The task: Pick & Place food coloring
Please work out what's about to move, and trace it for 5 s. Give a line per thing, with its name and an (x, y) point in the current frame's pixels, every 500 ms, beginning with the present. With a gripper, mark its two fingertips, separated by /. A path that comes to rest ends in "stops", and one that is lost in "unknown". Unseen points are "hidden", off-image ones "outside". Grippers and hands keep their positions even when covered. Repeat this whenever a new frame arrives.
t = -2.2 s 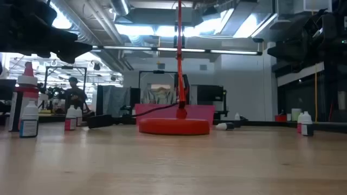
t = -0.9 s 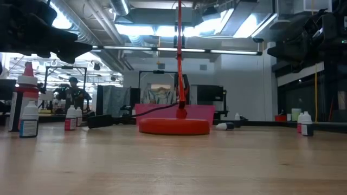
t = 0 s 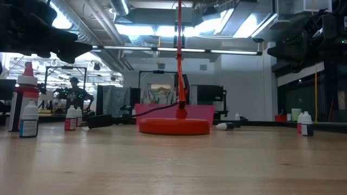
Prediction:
robot's right gripper: (270, 52)/(270, 52) (270, 52)/(270, 52) (270, 52)/(270, 52) (270, 52)/(270, 52) (270, 52)/(270, 52) (270, 52)/(270, 52) (270, 52)/(270, 52) (275, 29)/(273, 36) outside/(270, 7) outside/(268, 0) (244, 20)/(252, 24)

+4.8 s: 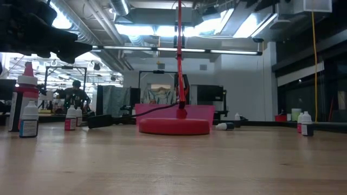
dark food coloring bottle with white cap: (237, 121) (237, 121) (237, 121) (237, 121) (237, 121) (237, 120) (236, 114) (235, 109) (232, 102) (226, 89) (214, 90)
robot's right gripper: (248, 10)/(256, 14) (236, 45)/(244, 48) (228, 72)/(236, 74) (230, 90)/(240, 92) (229, 107)/(239, 109) (229, 117)/(239, 119) (233, 118)/(239, 119) (233, 119)/(235, 119) (234, 95)/(236, 96) (228, 80)/(229, 80) (213, 88)/(214, 89)

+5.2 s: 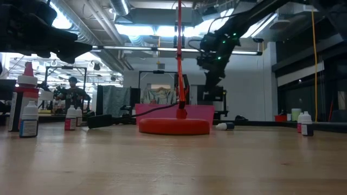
pink plastic bin: (175, 115) (175, 115) (175, 115) (175, 115) (179, 115) stops
robot's right gripper: (205, 92)/(206, 92) (196, 106)/(196, 106) (194, 113)/(194, 113) (193, 116)/(194, 115) (192, 107)/(194, 106) (194, 107)/(196, 107) (196, 102)/(198, 101) (199, 100)/(202, 99) (198, 108)/(199, 108) (197, 109)/(197, 109) (206, 101)/(207, 100)

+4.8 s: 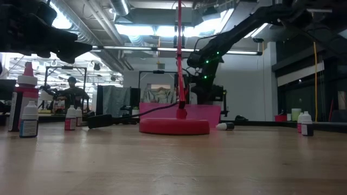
pink food coloring bottle with white cap: (302, 123) (302, 123) (302, 123) (302, 123) (302, 123) (302, 123) (297, 120) (280, 106) (243, 85) (217, 94) (206, 99)
robot's right gripper: (200, 106)/(201, 106) (215, 89)/(217, 89) (235, 74)/(242, 75) (275, 87)/(288, 89) (292, 114)/(308, 116) (295, 126)/(310, 127) (299, 126)/(305, 127) (277, 104)/(279, 104) (240, 85)/(241, 85) (212, 93)/(213, 94) (199, 97)/(200, 97)

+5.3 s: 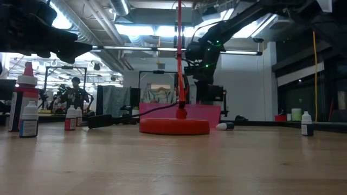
robot's right gripper: (198, 102)/(198, 102) (198, 109)/(198, 109) (198, 115)/(199, 115) (197, 118)/(198, 117) (196, 115)/(197, 114) (197, 98)/(199, 98) (215, 70)/(225, 69) (239, 42)/(252, 45) (273, 65)/(290, 68) (289, 97)/(308, 101) (300, 121)/(319, 124)

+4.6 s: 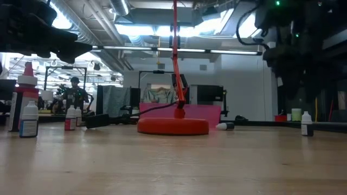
black food coloring bottle with white label: (307, 125) (307, 125) (305, 123) (298, 117) (275, 92) (247, 71) (221, 72) (203, 82) (200, 92) hidden hidden
robot's right gripper: (293, 102)/(313, 106) (300, 124)/(320, 127) (302, 125)/(314, 127) (304, 124)/(307, 125) (269, 89)/(271, 90) (249, 67)/(251, 68) (219, 72)/(221, 72) (200, 83)/(201, 84) (200, 90)/(200, 91) (201, 104)/(201, 104) (200, 113)/(199, 113)

